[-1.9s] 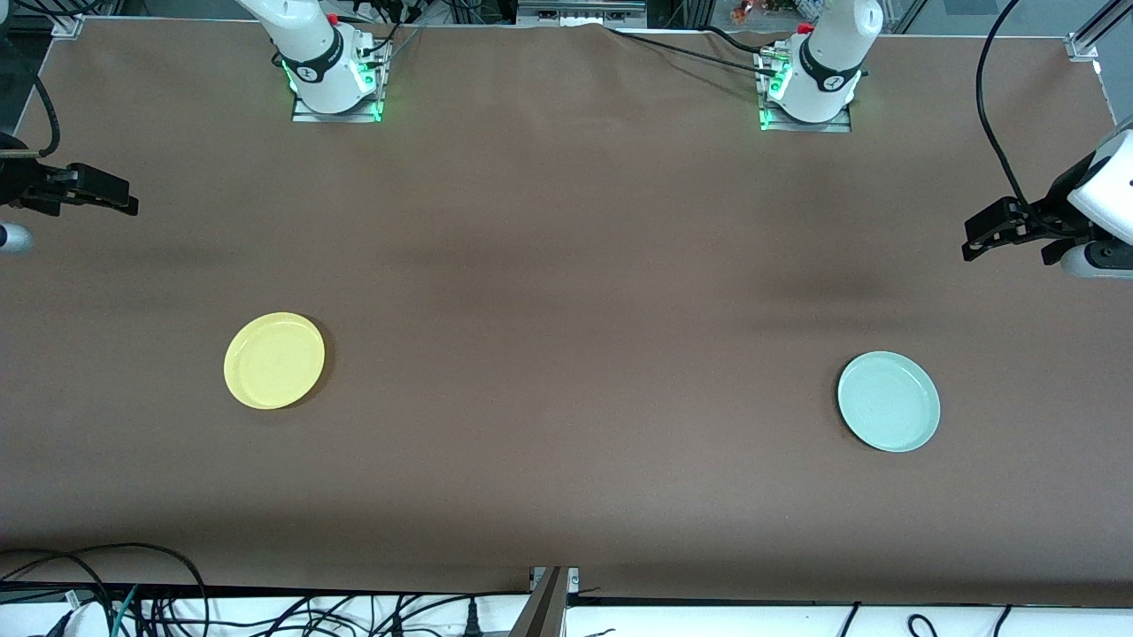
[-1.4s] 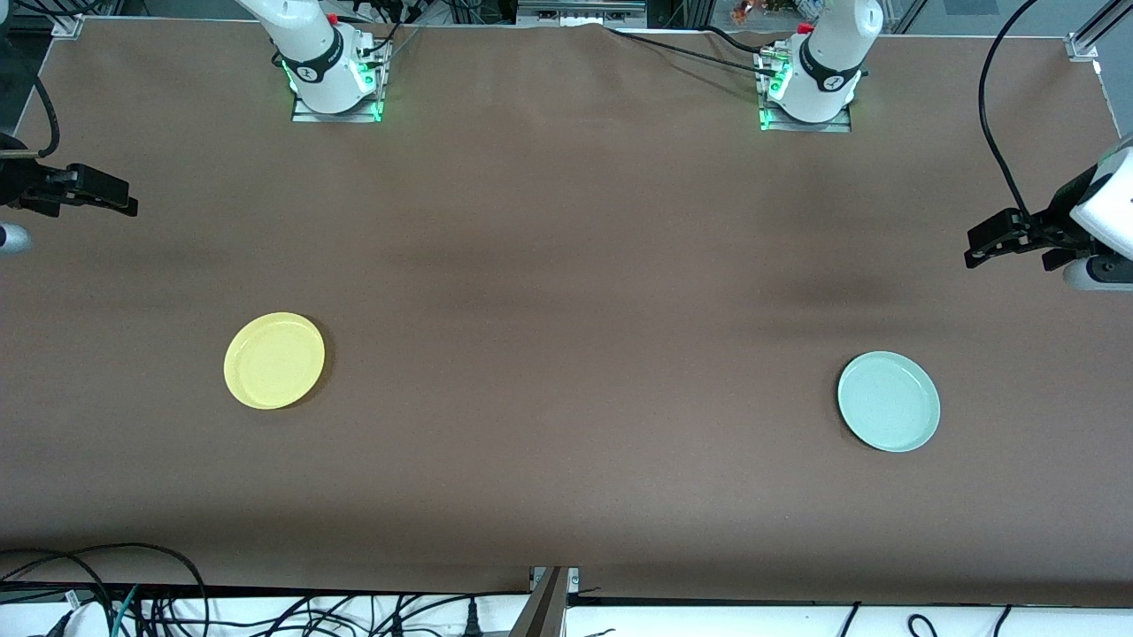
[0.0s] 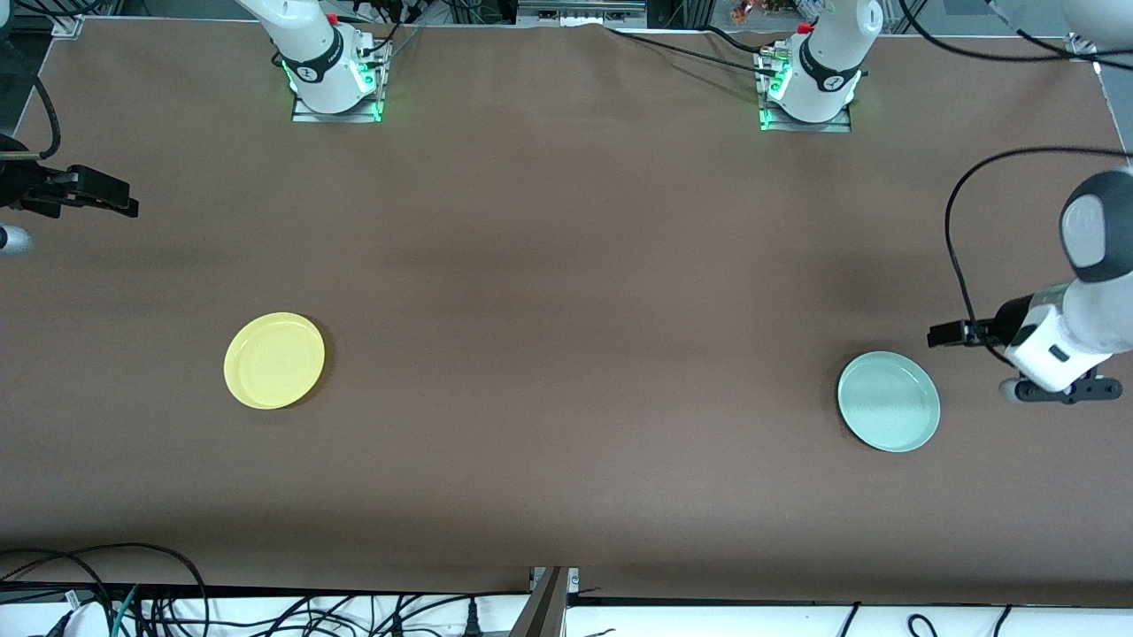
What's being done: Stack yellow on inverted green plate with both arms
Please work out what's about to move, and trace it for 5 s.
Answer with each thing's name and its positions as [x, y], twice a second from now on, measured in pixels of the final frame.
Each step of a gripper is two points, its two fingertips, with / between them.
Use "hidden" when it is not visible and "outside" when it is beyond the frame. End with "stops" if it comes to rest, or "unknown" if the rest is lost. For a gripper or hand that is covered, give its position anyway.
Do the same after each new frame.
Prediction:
green plate: [889, 402] [889, 402] [889, 402] [889, 402] [889, 402] [888, 396] [886, 388] [886, 385] [889, 385] [881, 378] [854, 365]
robot's left gripper: [932, 339]/[989, 337] [927, 363]/[981, 360] [913, 381]/[965, 380] [900, 379]/[950, 379] [903, 384]/[950, 382] [901, 384]/[947, 382] [914, 385]/[932, 384] [922, 385]/[929, 385] [935, 387]/[940, 387] [937, 379]/[943, 379] [907, 367]/[914, 369]
robot's right gripper: [60, 210]/[132, 210] [63, 213]/[135, 212] [74, 218]/[144, 217] [82, 224]/[151, 224] [85, 230]/[152, 230] [81, 230]/[147, 231] [81, 230]/[148, 231] [84, 240]/[151, 242] [125, 305]/[184, 307] [153, 335]/[206, 338] [167, 335]/[214, 340]

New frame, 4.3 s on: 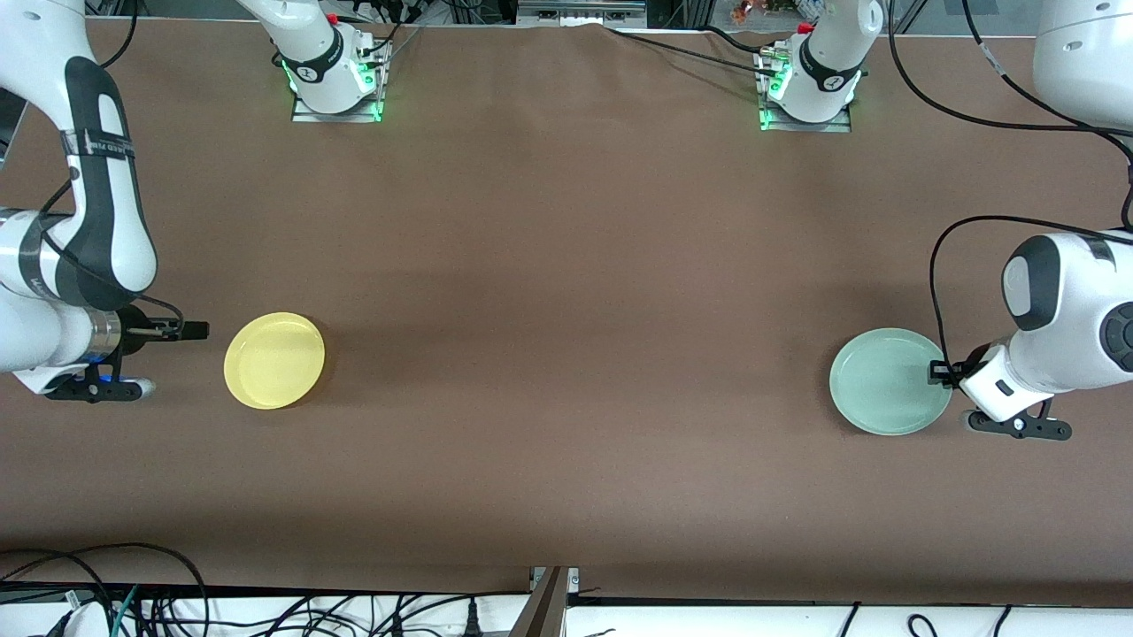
green plate: [890, 382] [863, 370] [816, 355] [727, 334] [672, 320] [640, 307] [614, 307] [595, 309] [578, 301] [563, 289] [556, 284]
robot's left gripper: [942, 382]/[947, 383] [921, 373]/[927, 374] [878, 359]/[885, 361] [765, 327]/[770, 327] [687, 300]/[691, 300] [643, 281]/[646, 280] [625, 287]/[627, 286] [603, 291]/[604, 289] [577, 272]/[579, 269] [558, 257]/[570, 242] [523, 232]/[554, 217]
robot's right gripper: [149, 328]/[203, 330] [163, 336]/[212, 340] [182, 338]/[226, 343] [200, 344]/[241, 350] [203, 344]/[241, 349] [212, 347]/[248, 352] [229, 349]/[239, 350] [233, 351]/[235, 351] [216, 360]/[217, 360] [216, 357]/[218, 357] [200, 351]/[202, 351]

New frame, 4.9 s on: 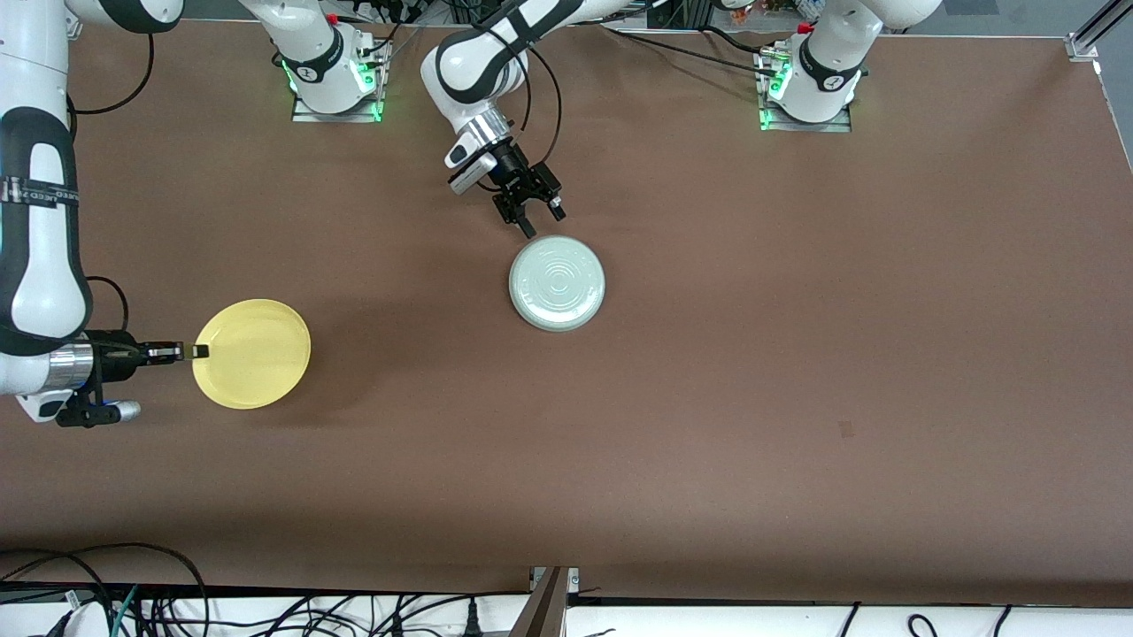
yellow plate: [251, 354] [270, 350] [302, 344] [366, 339] [441, 334] [509, 314] [544, 285] [551, 280] stops
robot's left gripper: [534, 236]/[562, 220] [502, 221]/[537, 210] [509, 258]/[556, 251] [567, 288]/[627, 283] [703, 291]/[775, 290] [837, 228]/[920, 229] [946, 201]/[1027, 207] [941, 212]/[1016, 215] [944, 211]/[1019, 213] [946, 216]/[1021, 218] [926, 227]/[999, 231]
robot's right gripper: [204, 351]/[205, 351] [219, 353]/[220, 353] [246, 350]/[247, 350] [310, 348]/[311, 348] [397, 340]/[398, 340] [459, 315]/[461, 314] [502, 279]/[503, 279] [506, 273]/[507, 273] stops

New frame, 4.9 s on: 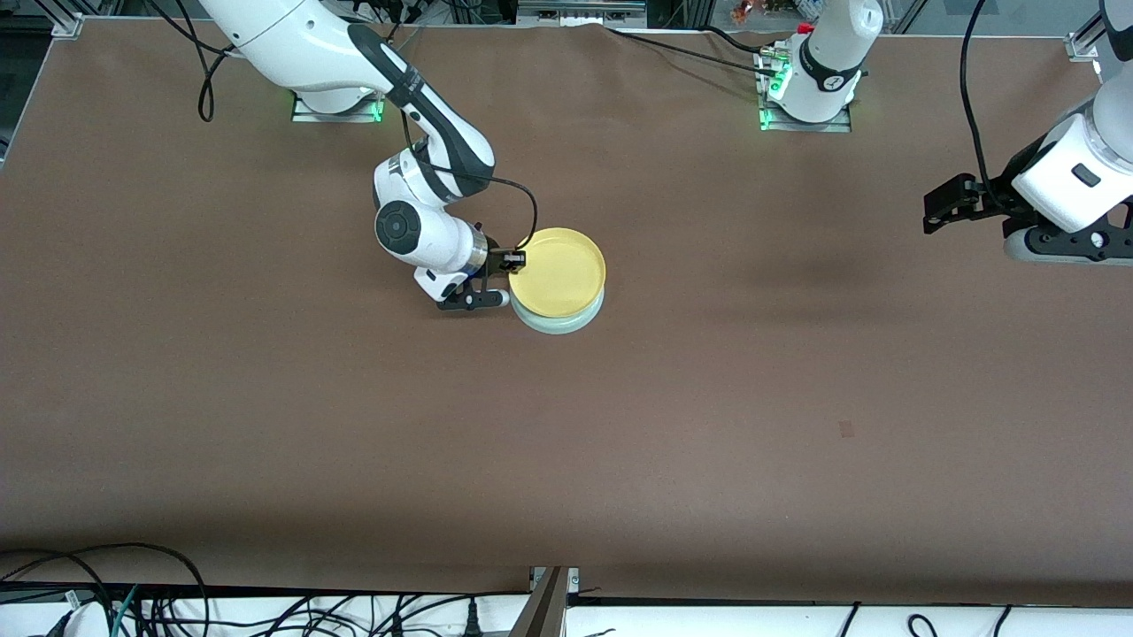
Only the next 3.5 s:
robot's right gripper: [512, 270]/[513, 270] [501, 275]/[521, 273] [435, 303]/[483, 298] [324, 333]/[380, 329] [198, 325]/[261, 324] [109, 233]/[177, 237] [51, 186]/[124, 192] [64, 192]/[135, 198]

